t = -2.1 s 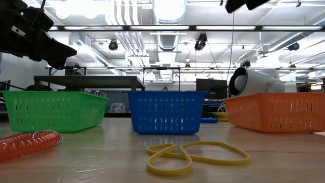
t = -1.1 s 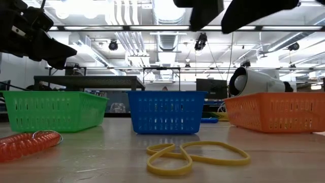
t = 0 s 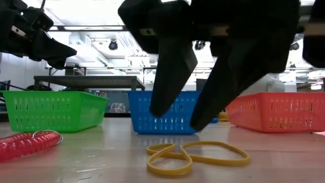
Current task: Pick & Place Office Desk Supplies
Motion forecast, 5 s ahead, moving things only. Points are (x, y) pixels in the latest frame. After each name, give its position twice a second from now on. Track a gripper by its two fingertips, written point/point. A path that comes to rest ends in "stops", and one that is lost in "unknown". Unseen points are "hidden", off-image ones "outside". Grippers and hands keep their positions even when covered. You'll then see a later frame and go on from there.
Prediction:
yellow rubber band: (197, 158) (197, 158) (197, 157) (196, 157) (195, 157) (191, 149) (177, 110) (163, 71) (164, 37) (189, 17) (223, 31)
robot's right gripper: (196, 127)/(162, 116) (200, 139)/(166, 128) (201, 152)/(169, 142) (197, 159)/(173, 152) (185, 155)/(182, 154) (181, 152)/(181, 152) (172, 104)/(172, 104) outside outside outside outside

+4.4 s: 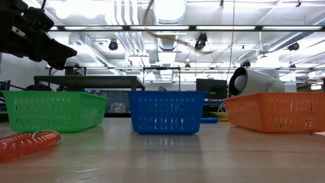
yellow rubber band: (182, 14) (216, 28) (250, 42) (259, 56) (272, 79) (284, 93) (278, 108) hidden hidden hidden hidden
robot's right gripper: outside outside (243, 8)/(243, 8) (252, 16)/(252, 16) (263, 44)/(263, 44) (268, 66)/(268, 66) (261, 87)/(261, 87) (264, 109)/(264, 109) (261, 120)/(261, 120) (259, 114)/(259, 114) (260, 112)/(258, 114)

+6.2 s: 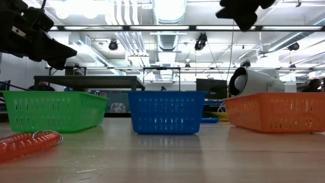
robot's right gripper: (219, 7)/(216, 17) outside/(210, 5) outside/(208, 4) (199, 8)/(199, 13) (193, 16)/(193, 22) (198, 19)/(199, 24) (222, 28)/(222, 33) (243, 41)/(241, 46) (247, 54)/(246, 59) stops

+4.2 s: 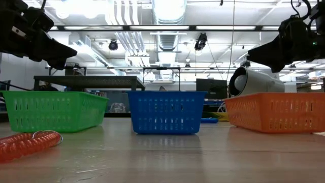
robot's left gripper: (76, 53)/(75, 53) (76, 53)/(75, 53) (76, 53)/(75, 53) (76, 53)/(75, 53) (76, 54)/(75, 53) (77, 52)/(75, 51) (78, 37)/(77, 35) (92, 29)/(91, 27) (79, 6)/(78, 4) (42, 24)/(40, 22) (22, 40)/(16, 34)

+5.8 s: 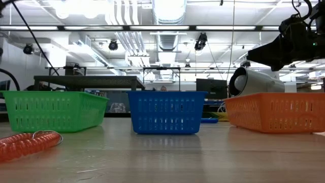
small green and blue box: hidden hidden hidden hidden hidden hidden hidden hidden (1, 42) (48, 34) (95, 30)
robot's left gripper: outside outside outside outside outside outside outside outside outside (27, 15)/(27, 15) (98, 18)/(98, 18)

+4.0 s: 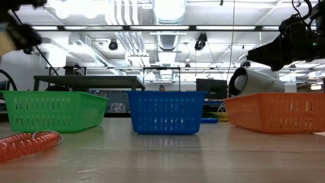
small green and blue box: (1, 42) (48, 34) (95, 30) (141, 44) (158, 61) (168, 66) (161, 97) (160, 107) (158, 110) stops
blue plastic basket: (166, 112) (166, 112) (166, 112) (166, 112) (166, 112) (165, 112) (162, 112) (157, 112) stops
robot's left gripper: outside (27, 15)/(27, 15) (98, 18)/(98, 18) (137, 31)/(137, 31) (148, 47)/(148, 47) (158, 51)/(158, 51) (155, 82)/(155, 82) (154, 93)/(153, 91) (155, 95)/(152, 89) (168, 59)/(164, 52) (163, 25)/(159, 19)

